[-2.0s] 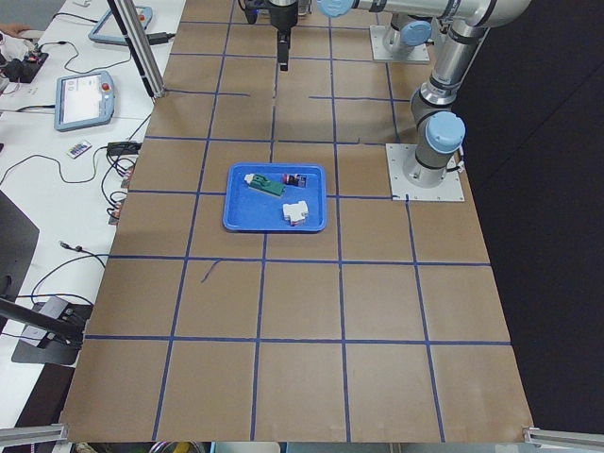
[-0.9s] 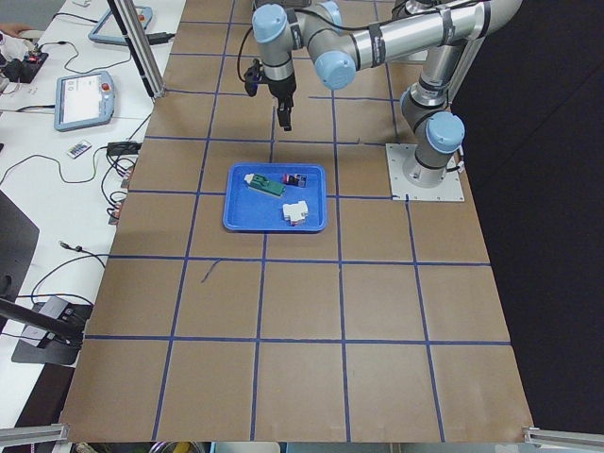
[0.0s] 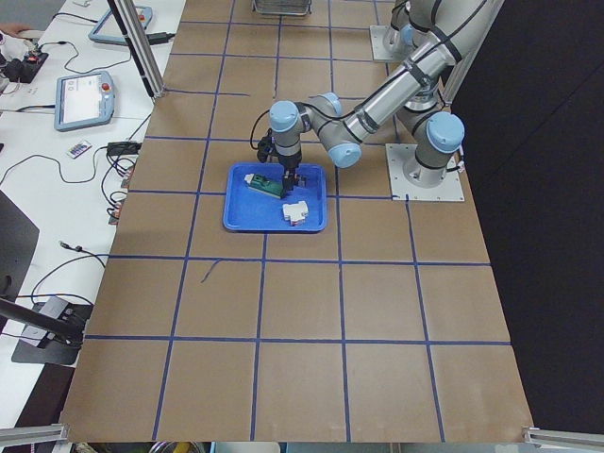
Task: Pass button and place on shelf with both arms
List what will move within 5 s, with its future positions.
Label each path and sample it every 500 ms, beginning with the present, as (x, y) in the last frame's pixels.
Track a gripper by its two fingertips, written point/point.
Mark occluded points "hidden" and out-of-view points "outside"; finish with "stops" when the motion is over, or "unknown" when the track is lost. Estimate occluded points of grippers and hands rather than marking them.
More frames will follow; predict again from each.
black push button with red cap: (294, 179) (294, 179) (294, 167) (293, 126) (293, 85) (303, 67) (313, 49) (315, 39) (313, 34) stops
right gripper: (289, 191)/(289, 181) (293, 187)/(294, 180) (296, 173)/(297, 167) (294, 131)/(297, 125) (293, 90)/(296, 84) (302, 70)/(307, 66) (311, 50)/(318, 48) (312, 40)/(320, 40) (309, 35)/(318, 35) stops

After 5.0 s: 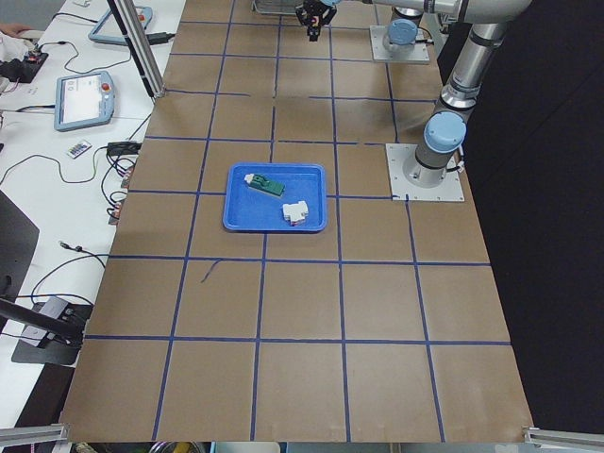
black push button with red cap: (313, 33) (314, 33) (314, 33) (314, 33) (314, 33) (314, 33) (314, 33) (314, 33) (310, 31) (303, 27) (295, 24)
right gripper: (310, 34)/(318, 34) (310, 34)/(318, 34) (310, 35)/(318, 34) (311, 35)/(318, 34) (311, 35)/(318, 34) (311, 35)/(318, 34) (309, 35)/(320, 34) (307, 35)/(322, 34) (304, 37)/(323, 34) (301, 40)/(323, 33) (298, 42)/(323, 33)
left gripper: (303, 24)/(302, 11) (305, 25)/(304, 13) (306, 27)/(306, 15) (308, 29)/(308, 19) (311, 31)/(311, 22) (313, 33)/(313, 26) (313, 33)/(313, 27) (313, 34)/(313, 27) (309, 32)/(309, 25) (302, 29)/(302, 22) (294, 26)/(294, 19)

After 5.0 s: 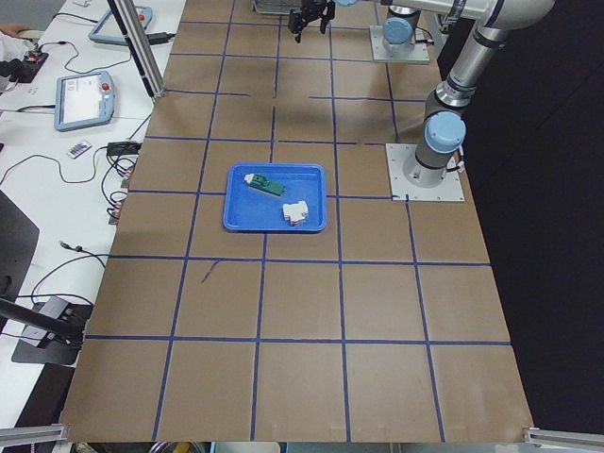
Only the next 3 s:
black push button with red cap: (295, 24) (278, 16) hidden hidden hidden hidden hidden
right gripper: (298, 42)/(323, 33) (293, 66)/(310, 51) (292, 76)/(303, 60) (295, 76)/(300, 63) (296, 75)/(297, 65) (291, 72)/(291, 65) (286, 70)/(286, 65)
left gripper: (294, 26)/(294, 19) (277, 18)/(277, 11) outside outside outside outside outside

